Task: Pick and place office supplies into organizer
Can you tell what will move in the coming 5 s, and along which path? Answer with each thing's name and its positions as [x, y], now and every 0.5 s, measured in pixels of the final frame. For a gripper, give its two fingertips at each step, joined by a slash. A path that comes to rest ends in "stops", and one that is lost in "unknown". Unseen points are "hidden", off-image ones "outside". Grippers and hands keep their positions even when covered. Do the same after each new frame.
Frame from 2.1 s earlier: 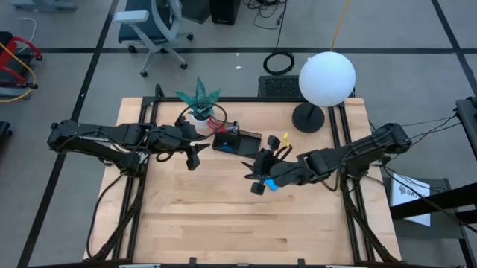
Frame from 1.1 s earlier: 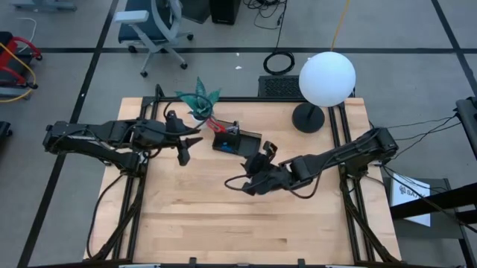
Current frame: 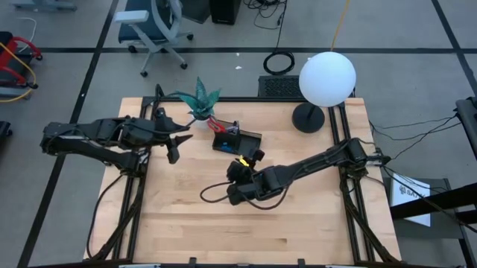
blue sticky note pad: hidden hidden [275, 179] [275, 179] [275, 179] [275, 179] [274, 179] [274, 177] [275, 172] [276, 171] [263, 172]
robot's left gripper: [191, 128]/[193, 135] [182, 124]/[185, 131] [179, 120]/[181, 127] stops
robot's right gripper: [234, 162]/[237, 157] [238, 162]/[241, 158] [243, 171]/[246, 167] [251, 178]/[254, 175] [252, 190]/[255, 186] [255, 194]/[258, 190] [267, 189]/[269, 185] [270, 187]/[272, 183] [279, 179]/[279, 178] [275, 175]/[275, 175] [266, 174]/[266, 174]

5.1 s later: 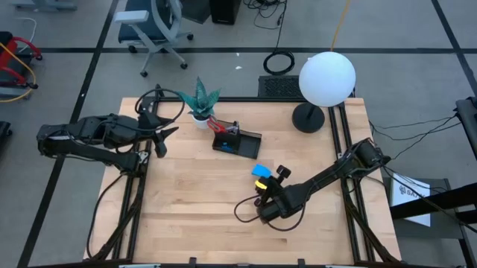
blue sticky note pad: [261, 172] [246, 163] [247, 149] [250, 144] [248, 142] [246, 148] stops
robot's left gripper: [176, 120]/[179, 127] [172, 118]/[175, 125] [172, 118]/[175, 125] [172, 118]/[175, 125] [172, 118]/[175, 125] [172, 118]/[175, 125] [172, 118]/[175, 125] [172, 118]/[175, 125] [173, 119]/[176, 125] [185, 129]/[186, 136] [191, 141]/[192, 148]
robot's right gripper: [263, 176]/[263, 176] [248, 170]/[248, 170] [247, 155]/[247, 155] [252, 148]/[252, 148] [250, 145]/[250, 145] [248, 146]/[249, 143] [243, 154]/[247, 145] [243, 154]/[248, 142] [242, 159]/[247, 146] [245, 157]/[252, 143] [246, 155]/[253, 141]

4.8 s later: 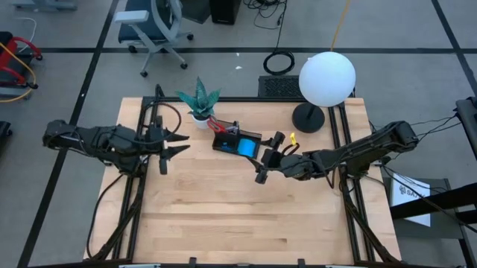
robot's left gripper: [189, 137]/[190, 145] [193, 148]/[193, 156] [195, 144]/[196, 151] [184, 135]/[186, 142] [172, 131]/[173, 138] [165, 127]/[166, 133] [165, 127]/[166, 133] [173, 133]/[174, 139] [178, 138]/[179, 143] [180, 142]/[180, 148] [180, 136]/[181, 143]
robot's right gripper: [246, 155]/[252, 141] [249, 166]/[252, 150] [270, 161]/[270, 146] [287, 150]/[287, 135] [311, 146]/[310, 131] [330, 145]/[327, 130] [331, 145]/[328, 130] [325, 150]/[322, 135] stops

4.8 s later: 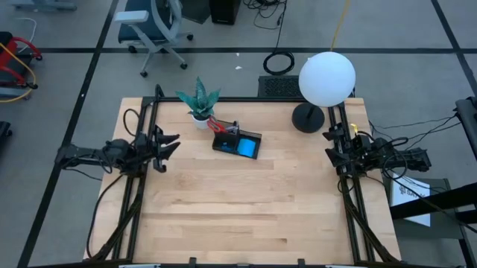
robot's left gripper: [179, 137]/[180, 143] [182, 144]/[182, 151] [187, 152]/[187, 159] stops
robot's right gripper: [322, 151]/[319, 136] [322, 151]/[319, 136] [313, 160]/[311, 145] [299, 165]/[299, 150] stops

